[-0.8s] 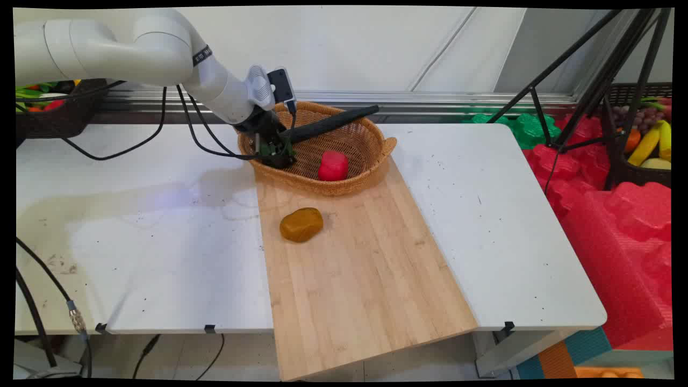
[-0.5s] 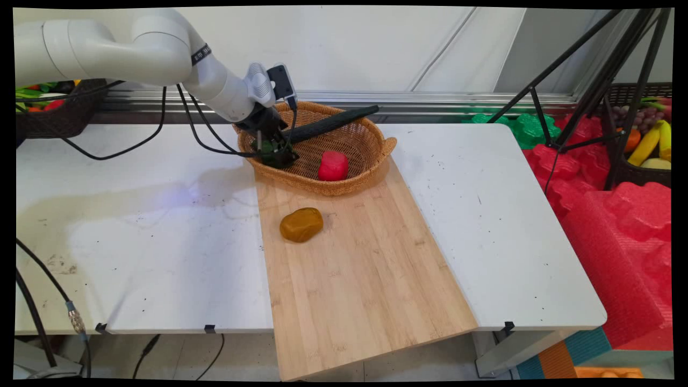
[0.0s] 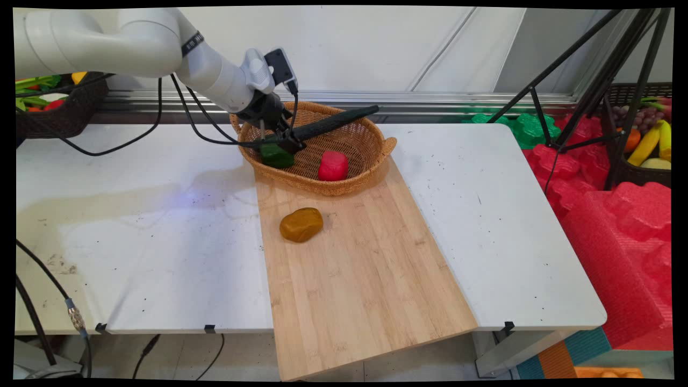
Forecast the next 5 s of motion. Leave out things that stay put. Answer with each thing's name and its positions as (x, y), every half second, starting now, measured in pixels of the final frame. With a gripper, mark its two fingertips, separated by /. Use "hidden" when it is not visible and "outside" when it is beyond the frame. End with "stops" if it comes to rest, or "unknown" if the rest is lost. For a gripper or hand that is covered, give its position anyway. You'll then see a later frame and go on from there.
brown potato: (301, 225) (301, 225) (301, 225) (301, 225) (301, 225) (301, 225) (301, 225) (301, 225) (305, 205) (311, 175) (317, 145)
black robot gripper: (302, 148)/(282, 124) (308, 140)/(293, 106) (295, 143)/(283, 102) (273, 153)/(263, 104) (260, 169)/(251, 118) (274, 198)/(260, 153) (289, 220)/(275, 178) (305, 242)/(290, 203) (312, 229)/(298, 193) (316, 198)/(303, 164) (319, 167)/(308, 135)

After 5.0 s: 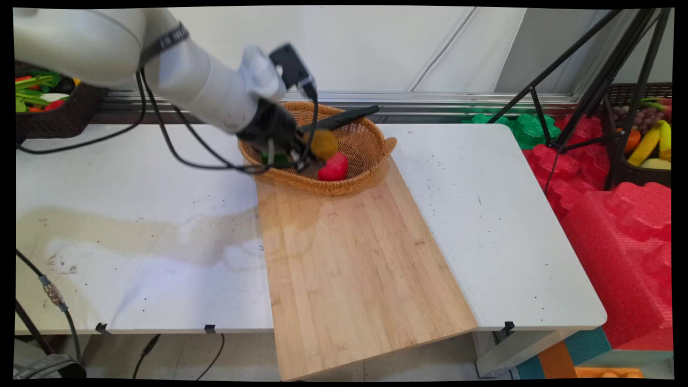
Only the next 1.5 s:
brown potato: (317, 145) (326, 113) (335, 118) (345, 126)
black robot gripper: (319, 167)/(308, 135) (329, 132)/(319, 106) (340, 139)/(328, 113) (349, 145)/(337, 121)

